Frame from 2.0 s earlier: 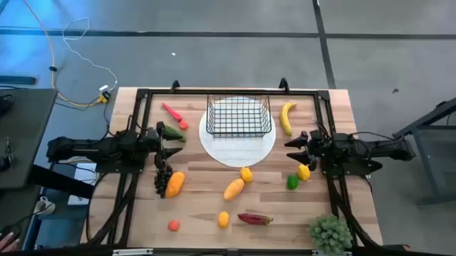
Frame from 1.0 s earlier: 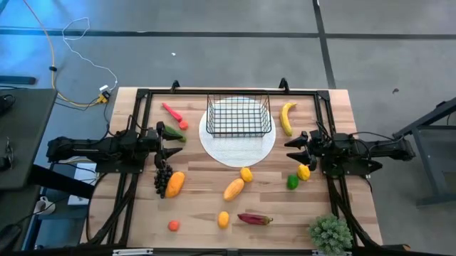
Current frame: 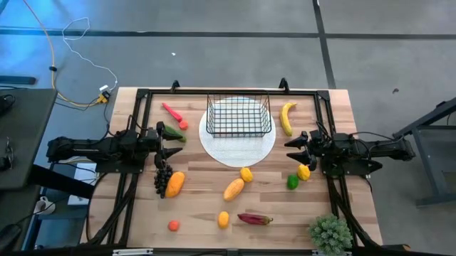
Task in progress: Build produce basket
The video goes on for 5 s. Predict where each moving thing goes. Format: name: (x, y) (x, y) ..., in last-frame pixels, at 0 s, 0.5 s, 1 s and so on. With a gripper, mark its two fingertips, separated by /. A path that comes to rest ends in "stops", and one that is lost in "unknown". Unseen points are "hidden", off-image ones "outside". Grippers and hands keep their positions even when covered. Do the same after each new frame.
robot's right gripper: (286, 154)/(284, 146) (286, 154)/(284, 146) (286, 153)/(284, 146) (286, 154)/(284, 147) (293, 155)/(299, 151) (293, 161)/(304, 161) (295, 167)/(308, 169) (296, 169)/(309, 171) (301, 169)/(306, 169) (296, 158)/(301, 158) (282, 118)/(287, 118)

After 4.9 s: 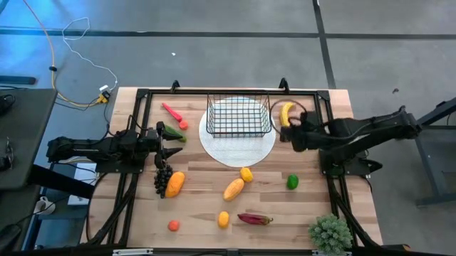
yellow lemon: hidden (270, 100) hidden hidden hidden (231, 128) stops
robot's left gripper: (183, 138)/(183, 148) (183, 138)/(183, 147) (183, 139)/(183, 145) (183, 139)/(183, 145) (183, 137)/(183, 145) (183, 140)/(182, 145) (180, 143)/(182, 147) (180, 165)/(187, 170) (175, 180)/(185, 186) (173, 180)/(184, 185) (169, 180)/(181, 185)
robot's right gripper: (284, 126)/(288, 126) (269, 102)/(273, 101) (253, 112)/(257, 111) (249, 118)/(254, 117) (250, 118)/(255, 116) (252, 119)/(260, 116) (253, 116)/(260, 113) (252, 118)/(260, 115) (253, 119)/(260, 116) (255, 122)/(262, 117) (256, 123)/(263, 118)

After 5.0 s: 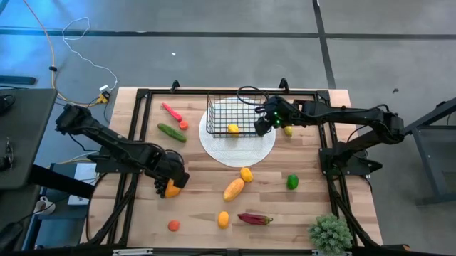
orange papaya: (175, 184) (175, 185) (188, 169) (202, 137) (211, 117) (217, 114) (223, 111) (224, 112) (223, 116) stops
robot's left gripper: (169, 180)/(181, 185) (171, 182)/(182, 186) (185, 174)/(193, 177) (202, 130)/(209, 135) (209, 101)/(216, 105) (218, 99)/(226, 102) (219, 104)/(228, 107) (219, 95)/(229, 99) (206, 92)/(215, 101) (197, 104)/(204, 114) (198, 110)/(204, 122)
robot's right gripper: (256, 123)/(263, 118) (257, 123)/(264, 119) (256, 126)/(263, 122) (257, 120)/(265, 116) (264, 107)/(273, 104) (270, 99)/(279, 96) (272, 100)/(281, 97) (275, 105)/(284, 101) (275, 128)/(284, 127) (281, 156)/(291, 156) (288, 179)/(299, 179)

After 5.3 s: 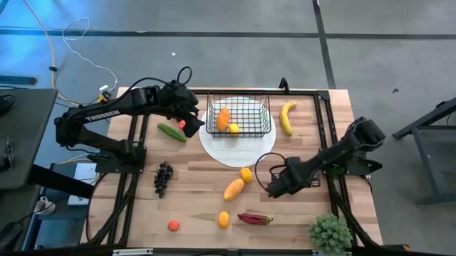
green lime: hidden hidden hidden hidden (265, 133) (253, 106) (247, 105) (242, 111) (240, 113) (237, 115) (236, 117)
robot's left gripper: (199, 111)/(204, 123) (198, 111)/(204, 123) (184, 103)/(192, 115) (171, 102)/(179, 113) (166, 113)/(170, 125) (171, 121)/(169, 134) (175, 126)/(172, 138) (172, 127)/(170, 139) (171, 130)/(168, 141) (170, 134)/(169, 139) (168, 134)/(167, 139)
robot's right gripper: (289, 181)/(300, 181) (289, 181)/(300, 181) (291, 183)/(298, 183) (280, 176)/(284, 176) (261, 125)/(264, 125) (251, 104)/(254, 103) (241, 114)/(244, 113) (239, 115)/(244, 114) (238, 116)/(242, 114) (236, 110)/(240, 107) (235, 111)/(241, 107)

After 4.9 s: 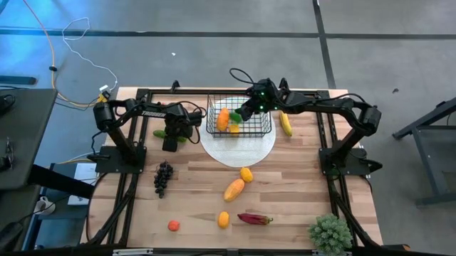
green lime: (236, 117) (237, 114) (239, 112) stops
green cucumber: (170, 136) (189, 123) (208, 110) (227, 97) (241, 104) (247, 112) (250, 119) stops
robot's left gripper: (170, 134)/(169, 139) (171, 131)/(171, 136) (192, 112)/(194, 117) (227, 97)/(230, 100) (241, 106)/(245, 109) (245, 109)/(249, 113) (244, 109)/(250, 114) (230, 106)/(235, 113) (203, 121)/(208, 129) (199, 141)/(203, 151) (199, 148)/(202, 158)
robot's right gripper: (235, 111)/(241, 107) (241, 102)/(247, 98) (253, 97)/(260, 93) (258, 90)/(267, 87) (260, 88)/(269, 85) (260, 89)/(269, 85) (261, 89)/(269, 85) (253, 115)/(260, 109) (255, 159)/(259, 150) (257, 202)/(259, 191) (256, 222)/(257, 210)

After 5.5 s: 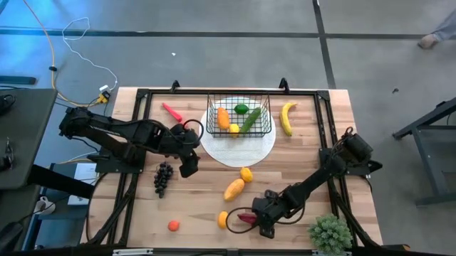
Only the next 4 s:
purple eggplant: (254, 219) (254, 215) (248, 201) (245, 170) (247, 136) (248, 118) (249, 121) (254, 122) (257, 122)
robot's left gripper: (196, 148)/(200, 158) (196, 148)/(200, 158) (196, 148)/(200, 158) (197, 142)/(201, 151) (195, 126)/(201, 134) (193, 118)/(200, 125) (193, 117)/(199, 124) (193, 121)/(202, 129) (200, 125)/(208, 133)
robot's right gripper: (258, 225)/(260, 214) (259, 221)/(260, 219) (251, 208)/(252, 206) (246, 171)/(246, 168) (246, 131)/(246, 128) (252, 117)/(251, 114) (252, 122)/(251, 118) (255, 120)/(254, 112) (257, 116)/(259, 108)

